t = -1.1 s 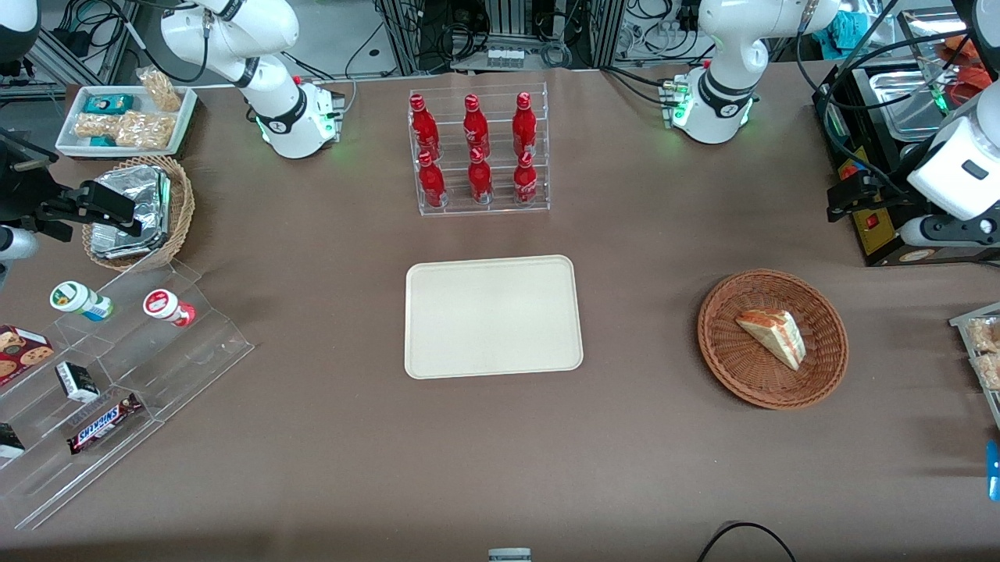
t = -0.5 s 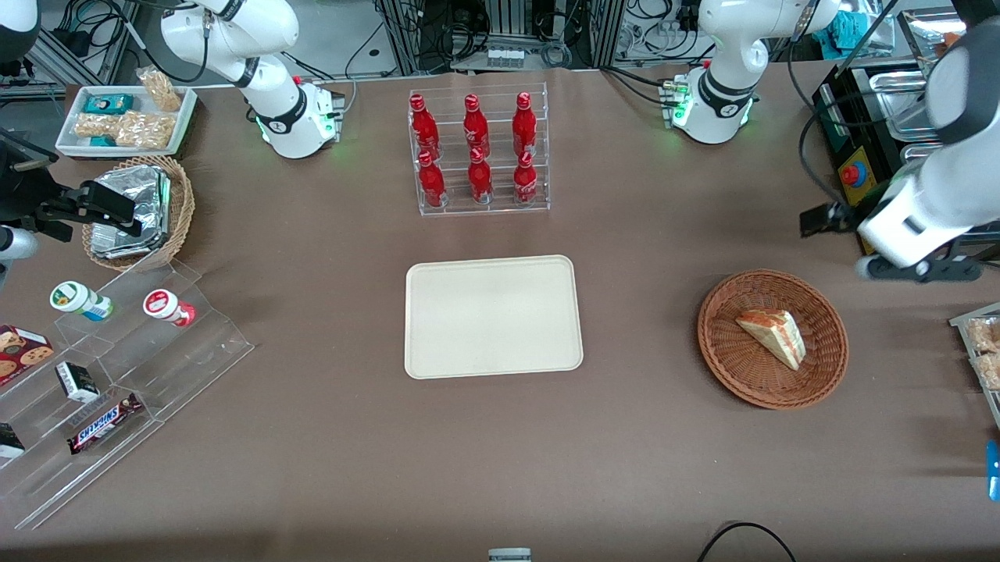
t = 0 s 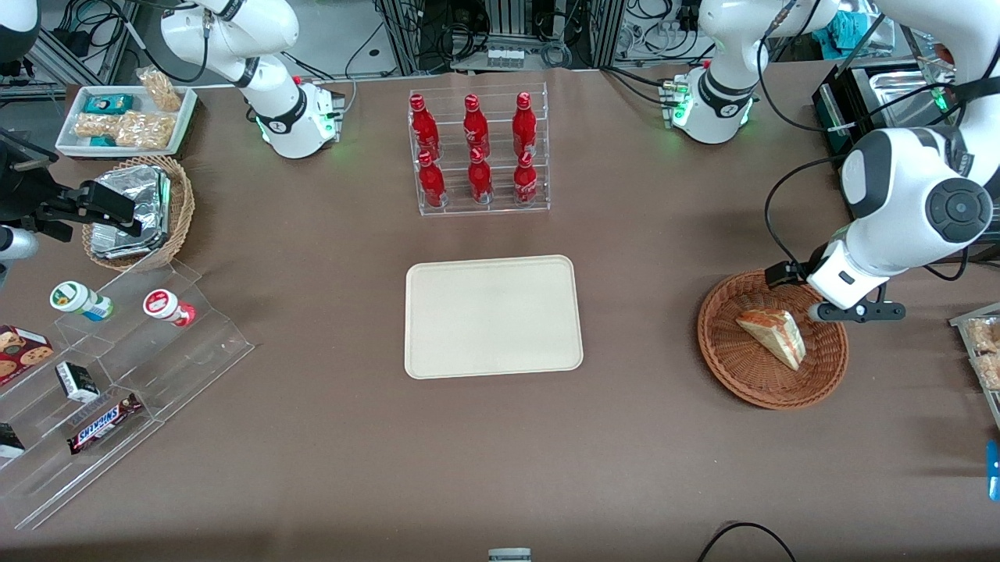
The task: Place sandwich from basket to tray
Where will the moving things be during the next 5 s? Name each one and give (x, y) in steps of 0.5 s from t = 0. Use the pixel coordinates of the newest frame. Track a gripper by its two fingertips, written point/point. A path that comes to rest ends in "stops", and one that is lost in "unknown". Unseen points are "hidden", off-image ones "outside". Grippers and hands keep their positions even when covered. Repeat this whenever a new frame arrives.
triangular sandwich: (773, 336) (773, 336) (773, 336) (773, 336) (768, 332) (759, 325) (699, 321) (609, 319) (518, 316) (487, 315) (487, 315)
gripper: (771, 284)/(820, 284) (780, 302)/(820, 287) (782, 329)/(802, 294) (780, 344)/(794, 306) (768, 340)/(781, 309) (771, 328)/(776, 317) (694, 300)/(700, 296) (580, 294)/(586, 292) (494, 296)/(500, 295) (485, 295)/(491, 294) (471, 302)/(502, 295)

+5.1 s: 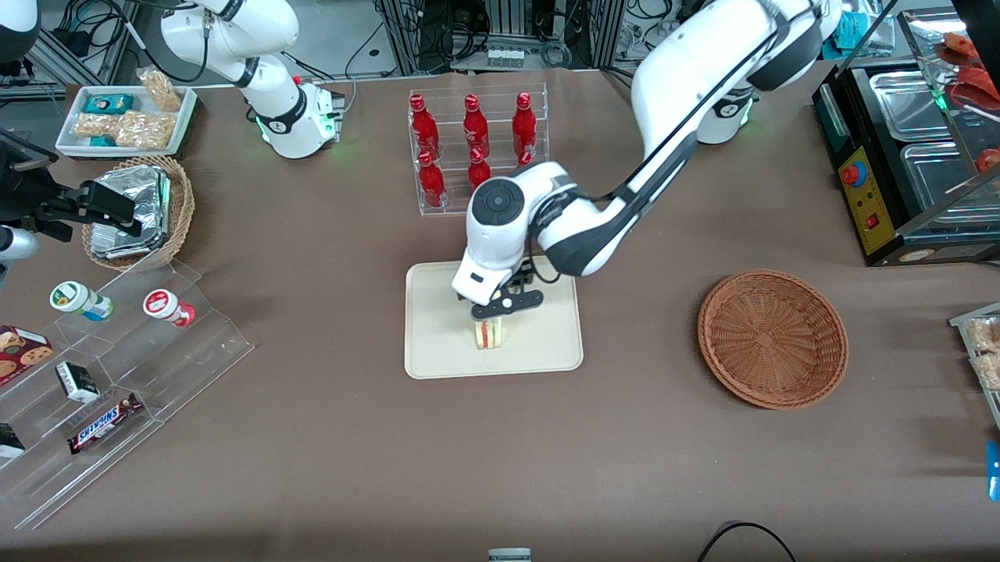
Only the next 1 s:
gripper: (474, 300)/(511, 291) (564, 312)/(609, 295) (639, 300)/(688, 287)

